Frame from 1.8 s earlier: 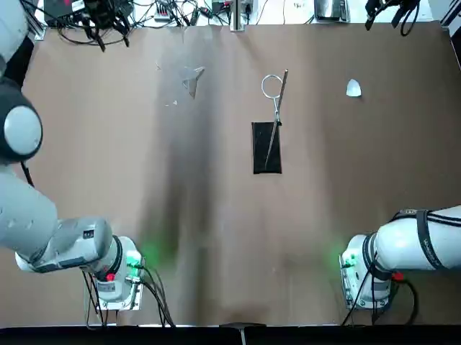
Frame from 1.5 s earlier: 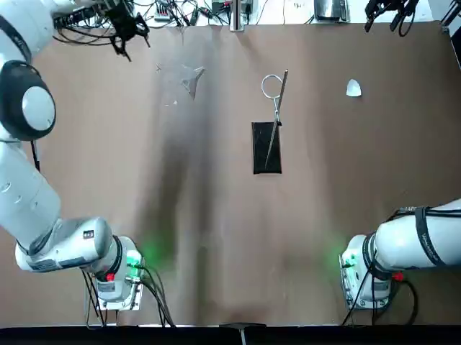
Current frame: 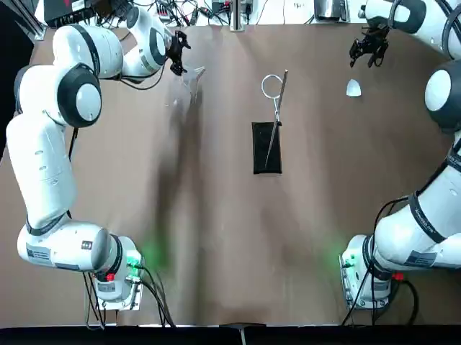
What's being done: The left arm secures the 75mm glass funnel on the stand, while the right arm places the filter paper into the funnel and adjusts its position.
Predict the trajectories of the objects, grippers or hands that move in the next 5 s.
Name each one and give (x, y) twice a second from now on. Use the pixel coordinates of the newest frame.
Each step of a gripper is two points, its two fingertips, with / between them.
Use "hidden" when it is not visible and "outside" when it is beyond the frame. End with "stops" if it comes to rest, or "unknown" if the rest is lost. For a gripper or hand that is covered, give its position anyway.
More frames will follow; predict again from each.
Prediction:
clear glass funnel: (192, 80) (192, 79) (193, 78) (193, 76) (193, 69) (189, 56) (186, 52) (189, 56) (193, 64) (194, 65) (196, 66)
white folded filter paper: (354, 88) (354, 88) (354, 88) (354, 88) (354, 88) (354, 88) (354, 88) (354, 89) (354, 89) (352, 82) (351, 74)
left gripper: (187, 72)/(190, 48) (186, 71)/(190, 50) (186, 72)/(190, 56) (185, 68)/(189, 60) (184, 59)/(188, 56) (180, 46)/(184, 44) (178, 40)/(182, 39) (184, 43)/(187, 42) (189, 51)/(192, 50) (191, 51)/(194, 50) (194, 52)/(197, 50)
right gripper: (352, 67)/(370, 67) (352, 79)/(366, 80) (352, 85)/(364, 86) (353, 89)/(362, 89) (355, 92)/(360, 92) (356, 92)/(359, 93) (356, 92)/(359, 93) (356, 93)/(359, 94) (356, 93)/(359, 94) (355, 85)/(358, 86) (354, 78)/(357, 79)

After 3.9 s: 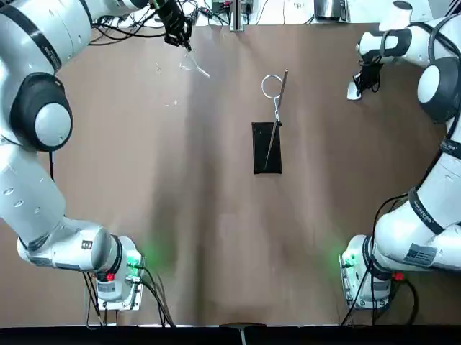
clear glass funnel: (192, 63) (194, 65) (195, 66) (198, 65) (204, 53) (226, 38) (246, 33) (270, 37) (278, 52) (280, 64) (277, 71)
white folded filter paper: (354, 91) (353, 84) (351, 76) (350, 69) (351, 63) (357, 56) (362, 52) (363, 49) (358, 45) (351, 39) (342, 38)
left gripper: (188, 50)/(191, 50) (191, 51)/(193, 50) (193, 52)/(196, 50) (196, 51)/(199, 49) (203, 43)/(207, 40) (222, 28)/(225, 25) (243, 28)/(247, 26) (266, 36)/(270, 33) (272, 58)/(276, 55) (274, 72)/(278, 68) (272, 79)/(275, 74)
right gripper: (357, 95)/(359, 96) (355, 87)/(358, 88) (354, 80)/(357, 81) (353, 73)/(356, 75) (355, 68)/(358, 70) (360, 62)/(363, 63) (365, 58)/(368, 59) (367, 55)/(369, 57) (362, 52)/(364, 53) (354, 47)/(357, 49) (345, 46)/(347, 47)

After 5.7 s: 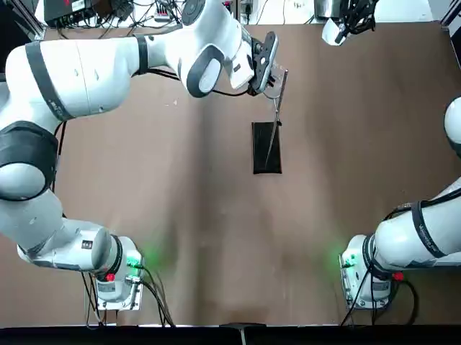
white folded filter paper: (333, 33) (321, 35) (305, 43) (288, 60) (278, 70) (275, 76) (273, 85) stops
left gripper: (272, 86)/(274, 80) (263, 87)/(267, 82) (245, 79)/(250, 76) (217, 56)/(221, 52) (177, 62)/(182, 57) (154, 58)/(150, 51) (143, 53)/(120, 44) (137, 43)/(113, 40) (131, 35)/(107, 34) (125, 27)/(101, 29) (120, 22)/(96, 25)
right gripper: (336, 41)/(339, 42) (323, 43)/(326, 45) (308, 51)/(311, 53) (291, 67)/(294, 68) (282, 76)/(285, 77) (281, 78)/(285, 79) (281, 76)/(285, 78) (287, 65)/(292, 68) (318, 53)/(322, 56) (349, 41)/(353, 43) (375, 32)/(379, 33)

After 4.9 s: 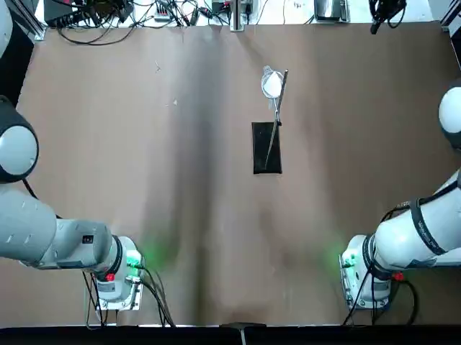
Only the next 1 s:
right gripper: (372, 32)/(375, 34) (384, 29)/(389, 30) (380, 29)/(402, 29)

